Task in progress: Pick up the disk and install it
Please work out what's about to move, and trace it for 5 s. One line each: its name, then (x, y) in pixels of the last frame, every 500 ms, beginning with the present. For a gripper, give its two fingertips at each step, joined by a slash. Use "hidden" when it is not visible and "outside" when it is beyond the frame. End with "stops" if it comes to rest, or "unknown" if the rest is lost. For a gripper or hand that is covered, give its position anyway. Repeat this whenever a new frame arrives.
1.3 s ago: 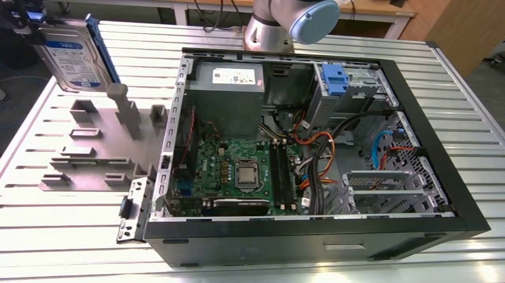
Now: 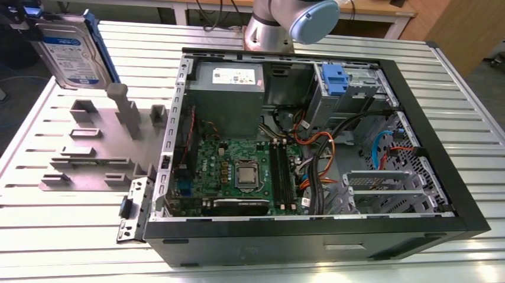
hard disk in blue caddy: (74, 52) (73, 51) (73, 50) (72, 49) (71, 48) (70, 47) (69, 45) stops
gripper: (47, 31)/(39, 41) (46, 30)/(39, 39) (46, 29)/(38, 38) (45, 27)/(37, 37) (44, 26)/(36, 36) (43, 24)/(35, 34) (42, 23)/(34, 32) (41, 21)/(33, 31) (40, 20)/(32, 29) stops

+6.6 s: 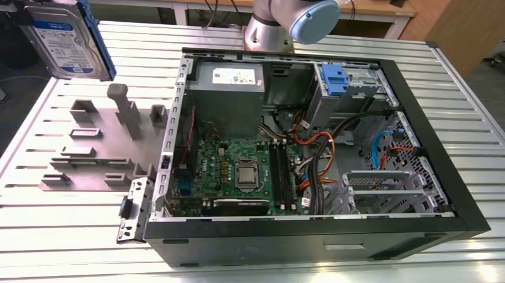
hard disk in blue caddy: (65, 40) (65, 39) (64, 39) (64, 38) (63, 37) (62, 36) (61, 34) (60, 32) (59, 30) (57, 28) (56, 26)
gripper: (38, 16)/(29, 25) (37, 15)/(29, 24) (37, 14)/(28, 24) (36, 13)/(28, 23) (36, 12)/(27, 22) (35, 11)/(26, 20) (34, 9)/(25, 19) (32, 7)/(23, 16) (31, 4)/(22, 14) (29, 1)/(20, 11) outside/(18, 8)

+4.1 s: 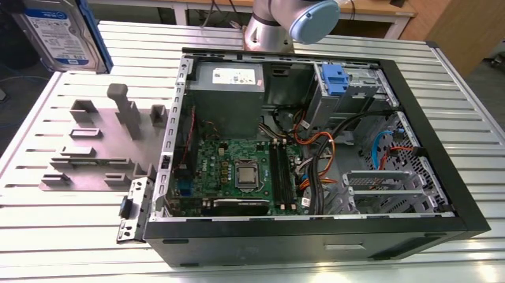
hard disk in blue caddy: (58, 29) (57, 27) (56, 25) (55, 23) (53, 21) (52, 18) (51, 16) (49, 13) (47, 10) (46, 7) (44, 4)
gripper: (31, 4)/(21, 13) (29, 1)/(20, 10) outside/(18, 8) outside/(16, 5) outside/(14, 3) outside outside outside outside outside outside

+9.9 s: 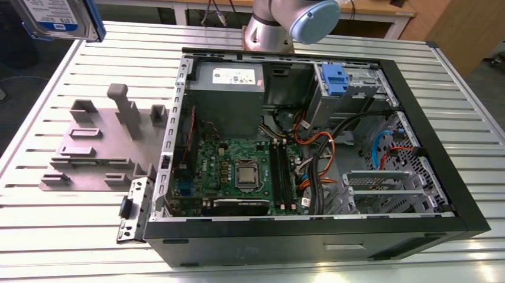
hard disk in blue caddy: (44, 0) (46, 0) (48, 0) (50, 0) (51, 0) (53, 0) (55, 0) (57, 0) (60, 0) (62, 0) (65, 0)

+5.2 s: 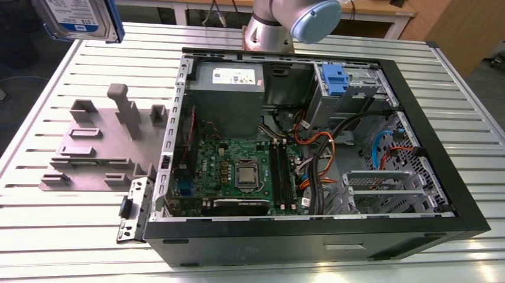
hard disk in blue caddy: (65, 0) (68, 0) (71, 0) (73, 0) (75, 0) (76, 0) (78, 0) (77, 0) (76, 0) (77, 1) (81, 4)

